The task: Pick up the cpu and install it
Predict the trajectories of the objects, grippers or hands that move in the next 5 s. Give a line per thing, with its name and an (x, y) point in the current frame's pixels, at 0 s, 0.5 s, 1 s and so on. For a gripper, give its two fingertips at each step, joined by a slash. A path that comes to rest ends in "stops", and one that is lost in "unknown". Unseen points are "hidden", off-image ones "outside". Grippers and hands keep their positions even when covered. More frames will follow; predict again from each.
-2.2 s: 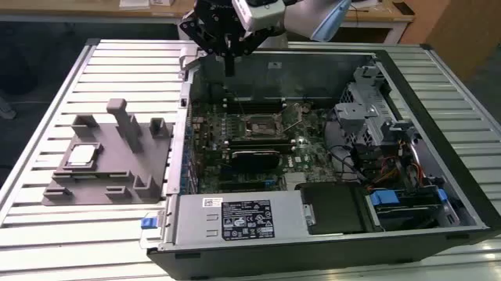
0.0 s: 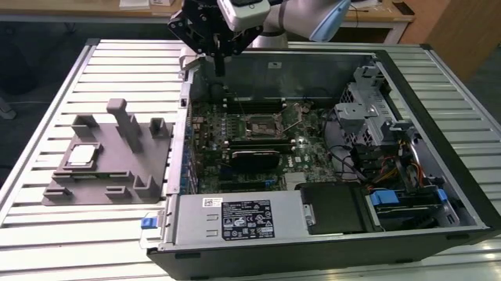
gripper: (223, 79)/(222, 79) (218, 79)/(218, 79) (214, 79)/(213, 79) (209, 79)/(209, 79) (204, 79)/(204, 79) (202, 79)/(201, 79) (199, 79)/(198, 79) (196, 79)/(196, 79) (193, 79)/(192, 79) (190, 79)/(189, 79) (187, 79)/(187, 79)

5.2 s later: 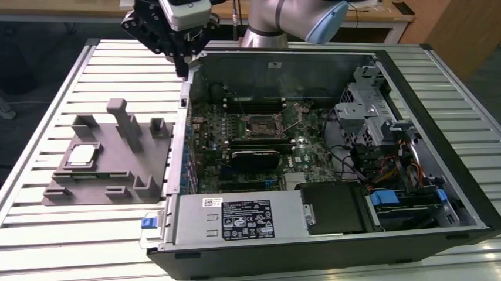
gripper: (186, 79)/(186, 79) (184, 79)/(184, 79) (182, 79)/(181, 79) (178, 79)/(178, 79) (174, 79)/(174, 79) (170, 79)/(170, 79) (167, 80)/(167, 80) (163, 81)/(162, 81) (158, 82)/(158, 82) (153, 84)/(153, 84) (147, 86)/(147, 86)

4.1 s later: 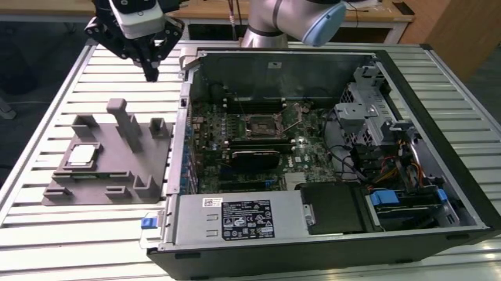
gripper: (157, 83)/(157, 83) (152, 84)/(151, 84) (146, 86)/(146, 86) (141, 87)/(140, 87) (134, 89)/(134, 89) (128, 90)/(128, 90) (122, 92)/(122, 92) (117, 93)/(117, 93) (112, 94)/(112, 94) (107, 96)/(107, 96) (103, 97)/(103, 97)

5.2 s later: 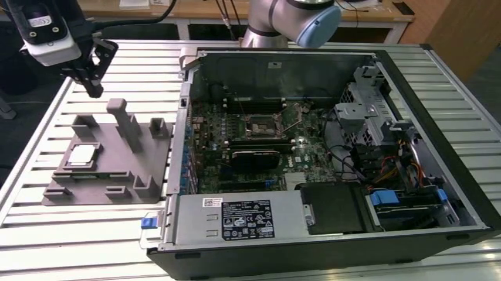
gripper: (102, 98)/(101, 98) (98, 100)/(98, 100) (94, 102)/(94, 102) (90, 104)/(90, 104) (87, 107)/(86, 107) (83, 109)/(83, 109) (80, 112)/(79, 112) (76, 115)/(76, 115) (73, 117)/(72, 117) (70, 120)/(70, 120) (68, 120)/(67, 120)

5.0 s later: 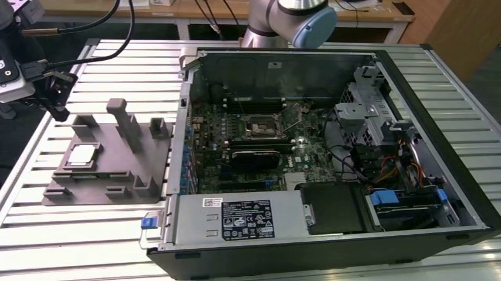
gripper: (68, 120)/(67, 120) (68, 120)/(67, 120) (68, 121)/(67, 121) (68, 122)/(68, 122) (68, 123)/(68, 123) (69, 124)/(68, 124) (70, 126)/(69, 126) (71, 128)/(71, 128) (72, 129)/(72, 129) stops

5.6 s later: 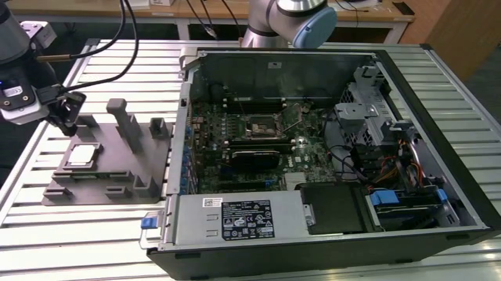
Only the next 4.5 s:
gripper: (75, 134)/(75, 134) (76, 136)/(76, 136) (77, 137)/(77, 137) (78, 139)/(78, 139) (80, 141)/(79, 141) (80, 142)/(80, 142) (81, 144)/(81, 144) (81, 146)/(81, 146) stops

